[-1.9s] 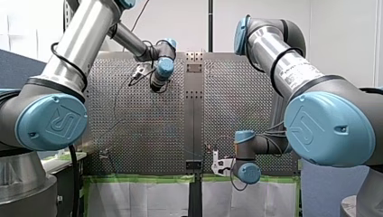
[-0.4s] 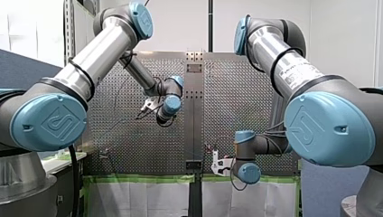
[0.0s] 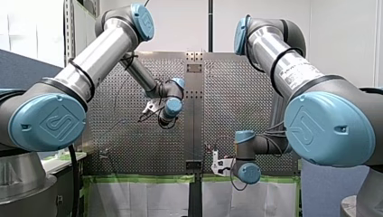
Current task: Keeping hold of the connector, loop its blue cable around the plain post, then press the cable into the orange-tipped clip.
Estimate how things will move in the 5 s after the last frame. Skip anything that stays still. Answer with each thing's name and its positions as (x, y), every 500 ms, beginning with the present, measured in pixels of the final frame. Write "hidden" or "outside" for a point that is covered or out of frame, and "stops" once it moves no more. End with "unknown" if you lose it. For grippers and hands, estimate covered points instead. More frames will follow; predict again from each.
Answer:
robot's left gripper: (165, 122) (169, 131) (171, 137) (177, 146) (181, 159) (187, 162) (187, 163) (185, 160) (181, 161) (184, 162) (187, 160)
robot's right gripper: (229, 162) (229, 162) (228, 162) (227, 162) (227, 162) (226, 162) (225, 162) (226, 164) (231, 163) (234, 162) (238, 159)

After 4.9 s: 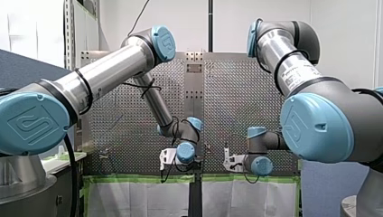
blue cable with connector: (209, 158) (211, 156) (212, 156) (213, 154) (214, 153) (214, 152) (214, 147) (214, 144) stops
robot's left gripper: (187, 160) (189, 158) (191, 157) (195, 155) (195, 152) (195, 150) (196, 142) (195, 140) (194, 140) (195, 142) (197, 144)
robot's right gripper: (238, 160) (242, 157) (245, 156) (247, 155) (248, 153) (250, 153) (250, 148) (250, 143) stops

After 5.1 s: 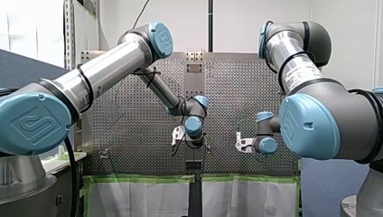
robot's left gripper: (199, 142) (201, 139) (198, 151) (201, 154) (202, 151) (205, 148) (205, 148) (204, 150) stops
robot's right gripper: (249, 144) (248, 145) (248, 145) (247, 145) (247, 145) (247, 145) (247, 145) (246, 145) (246, 149) (245, 157) (245, 158)

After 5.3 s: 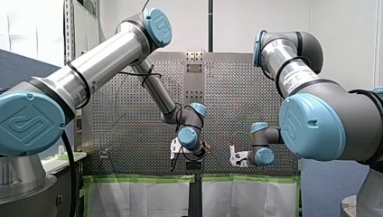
robot's left gripper: (201, 152) (199, 154) (202, 148) (200, 147) (198, 153) (195, 156) (195, 153) (193, 151) stops
robot's right gripper: (243, 159) (243, 161) (244, 152) (241, 155) (234, 153) (232, 153) (232, 152) (231, 151) (231, 151) (232, 150) (238, 146)

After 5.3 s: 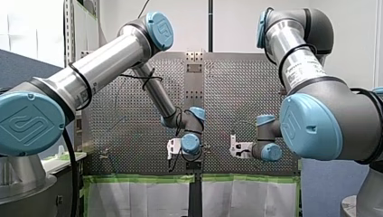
robot's left gripper: (196, 149) (196, 154) (198, 150) (198, 150) (197, 152) (196, 151) (198, 144) (195, 142) stops
robot's right gripper: (238, 148) (241, 151) (242, 154) (242, 152) (243, 151) (244, 150) (246, 147) (247, 145) stops

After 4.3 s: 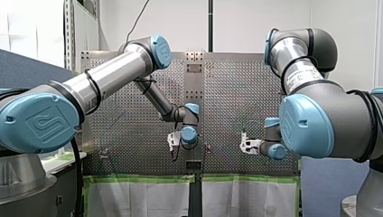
robot's left gripper: (192, 138) (196, 138) (192, 143) (197, 141) (198, 145) (202, 152) (205, 151) (205, 151) (205, 151) (205, 148) (203, 141)

